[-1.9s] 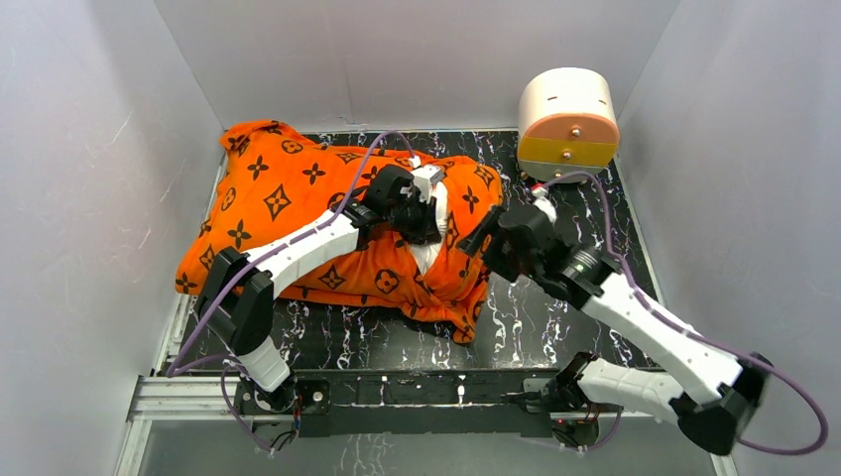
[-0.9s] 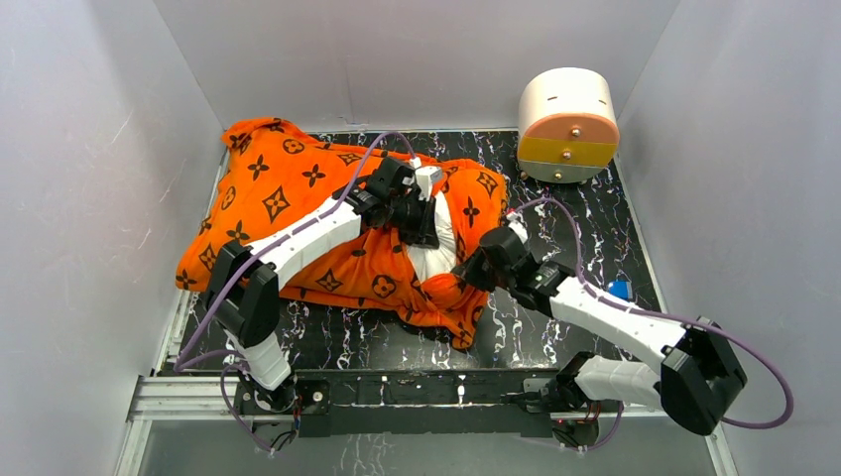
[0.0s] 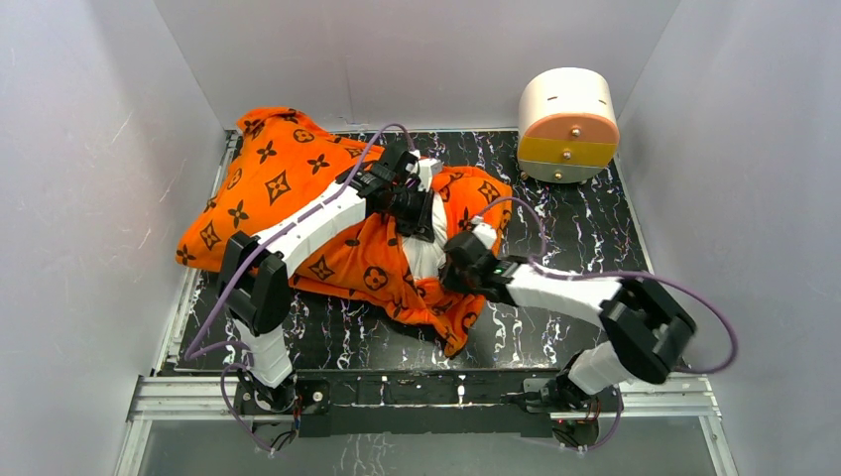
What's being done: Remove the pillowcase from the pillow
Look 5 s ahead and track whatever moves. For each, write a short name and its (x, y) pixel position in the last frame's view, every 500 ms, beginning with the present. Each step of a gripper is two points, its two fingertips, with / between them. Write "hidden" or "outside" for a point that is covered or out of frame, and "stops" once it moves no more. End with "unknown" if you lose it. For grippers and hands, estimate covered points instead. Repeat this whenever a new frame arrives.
robot's left gripper: (432, 237)/(433, 237) (406, 246)/(427, 254) (403, 260)/(434, 274) (427, 265)/(428, 266) (426, 252)/(427, 252) (423, 250)/(425, 250) (423, 244)/(424, 244) (411, 224)/(437, 233) (423, 266)/(446, 302) (421, 275)/(435, 311) (428, 285)/(429, 287)
robot's right gripper: (442, 286)/(442, 286) (438, 290)/(438, 290) (432, 294)/(432, 294) (443, 294)/(443, 294) (430, 302)/(430, 302) (428, 298)/(428, 298) (442, 298)/(442, 298) (447, 292)/(447, 292) (447, 287)/(447, 287) (451, 285)/(451, 285) (455, 285)/(455, 285)

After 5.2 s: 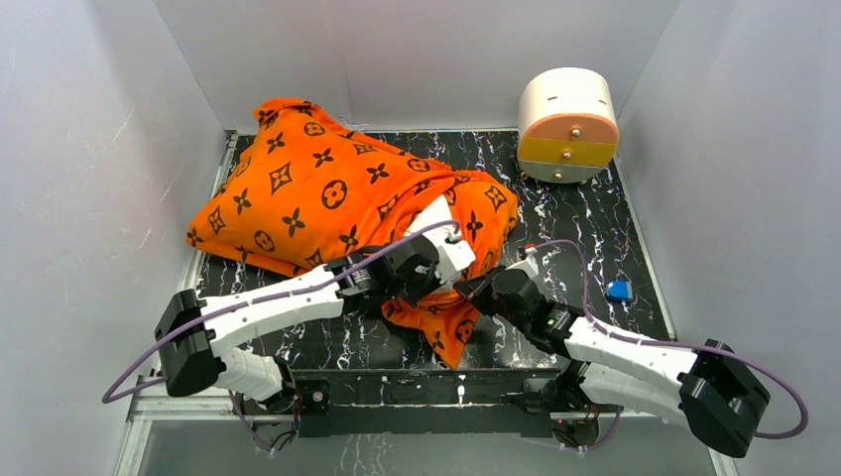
robot's left gripper: (429, 280)/(430, 282) (390, 256)/(392, 257) (401, 287)/(403, 288) (406, 248)/(436, 280) (430, 264)/(455, 294) (413, 278)/(429, 292) (395, 298)/(397, 300) (400, 295)/(402, 297) (401, 283)/(403, 284) stops
robot's right gripper: (458, 287)/(458, 287) (453, 261)/(453, 261) (459, 272)/(476, 279) (469, 260)/(489, 264) (453, 248)/(470, 250) (468, 251)/(468, 251) (518, 238)/(518, 238) (464, 248)/(481, 252) (490, 244)/(490, 244) (500, 248)/(500, 248) (473, 237)/(490, 241)

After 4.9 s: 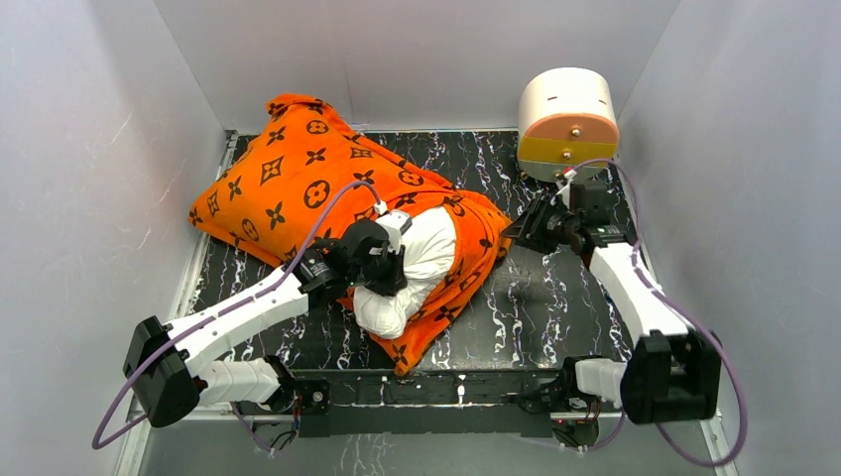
robot's left gripper: (402, 281)/(403, 282) (403, 282)/(405, 283) (403, 282)/(405, 283) (401, 269)/(403, 270) (403, 258)/(425, 272) (449, 258)/(467, 286) (441, 266)/(442, 267) (434, 264)/(435, 265) (425, 272)/(426, 273) (416, 279)/(417, 280) (407, 277)/(418, 290)
robot's right gripper: (502, 232)/(514, 240) (457, 254)/(472, 256) (456, 250)/(459, 251) (500, 238)/(500, 238) (491, 254)/(491, 254) (490, 256)/(490, 256) (493, 257)/(493, 257) (505, 247)/(505, 247) (499, 260)/(499, 260) (492, 261)/(492, 261) (489, 262)/(489, 262)

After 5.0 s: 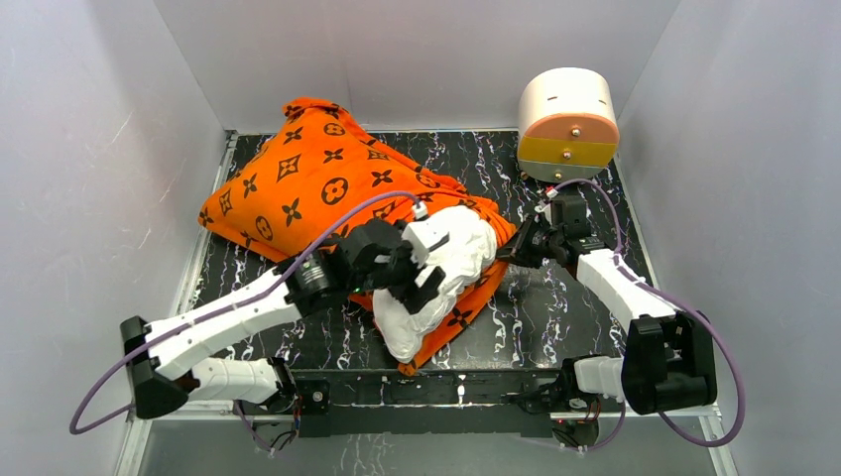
white pillow: (356, 224) (356, 224) (355, 225) (352, 229) (354, 228) (355, 231) (357, 235) (357, 242) (356, 241) stops
robot's left gripper: (416, 263)/(437, 292) (465, 257)/(482, 291) (447, 271)/(447, 272) (429, 276)/(430, 277) (433, 276)/(434, 277) (427, 283)/(428, 284) (426, 288)/(427, 289) (414, 301)/(414, 302) (409, 305)/(410, 305) (408, 309)/(408, 310) (421, 299)/(421, 299)
robot's right gripper: (495, 254)/(495, 254) (495, 256)/(495, 256) (502, 258)/(502, 258) (486, 259)/(486, 259) (498, 245)/(498, 245) (502, 256)/(502, 256) (503, 243)/(505, 244) (496, 203)/(520, 210) (450, 241)/(452, 241) (447, 194)/(447, 194) (444, 194)/(469, 200)

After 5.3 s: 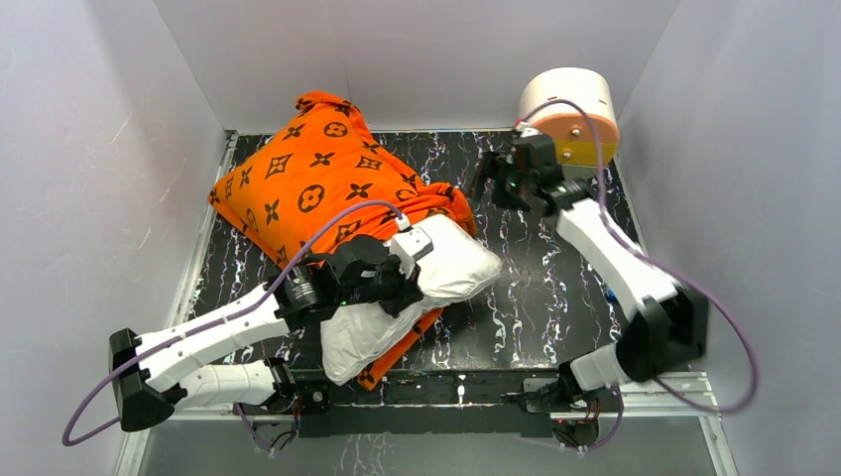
orange patterned pillowcase: (336, 213) (335, 210) (329, 201) (324, 195) (323, 195) (323, 196) (321, 195) (321, 194) (323, 193) (325, 193) (334, 199)
white pillow: (353, 234) (353, 228) (355, 218) (356, 210) (359, 210) (360, 210) (359, 204) (361, 202) (364, 201) (367, 201) (375, 207)
robot's left gripper: (424, 295)/(424, 296) (447, 283)/(448, 284) (435, 265)/(454, 290) (350, 238)/(392, 258) (331, 232)/(373, 237) (326, 255)/(366, 253) (349, 287)/(380, 282) (386, 281)/(412, 279) (370, 282)/(396, 278) (396, 289)/(415, 288) (384, 279)/(386, 278)
robot's right gripper: (466, 193)/(499, 199) (481, 270)/(502, 285) (465, 250)/(468, 254) (480, 222)/(508, 233) (445, 284)/(465, 293) (421, 299)/(424, 300) (433, 277)/(433, 277) (435, 274)/(435, 274) (437, 269)/(437, 269) (437, 262)/(437, 262) (452, 259)/(452, 259)

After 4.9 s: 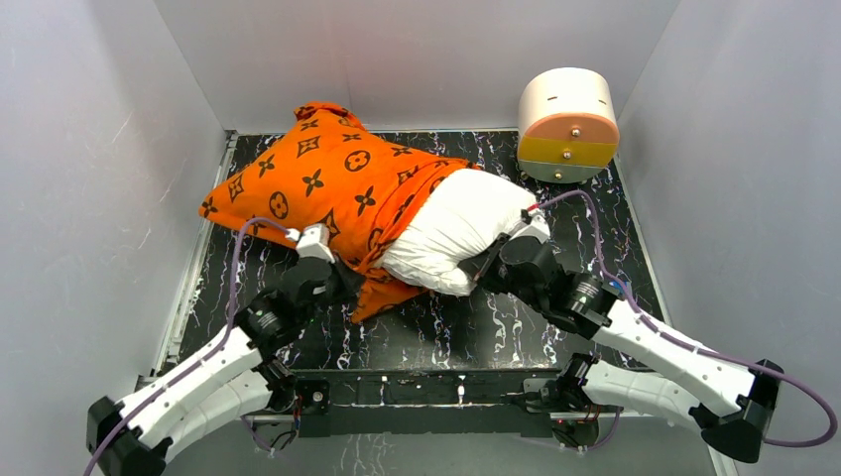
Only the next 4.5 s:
orange patterned pillowcase: (332, 196) (344, 211) (345, 213) (344, 213) (345, 214) (345, 214) (345, 214) (344, 213) (343, 213) (336, 210)
white pillow: (373, 205) (386, 217) stops
robot's left gripper: (360, 275)/(361, 275) (338, 268)/(369, 267) (378, 261)/(398, 266) (368, 260)/(369, 260) (333, 253)/(333, 253) (313, 248)/(339, 243) (379, 237)/(399, 244) (403, 266)/(421, 270) (418, 269)/(419, 270) (357, 256)/(357, 256)
robot's right gripper: (465, 263)/(465, 263) (490, 272)/(490, 272) (489, 270)/(489, 270) (492, 270)/(492, 270) (495, 272)/(495, 272) (501, 273)/(501, 273) (489, 272)/(489, 272) stops

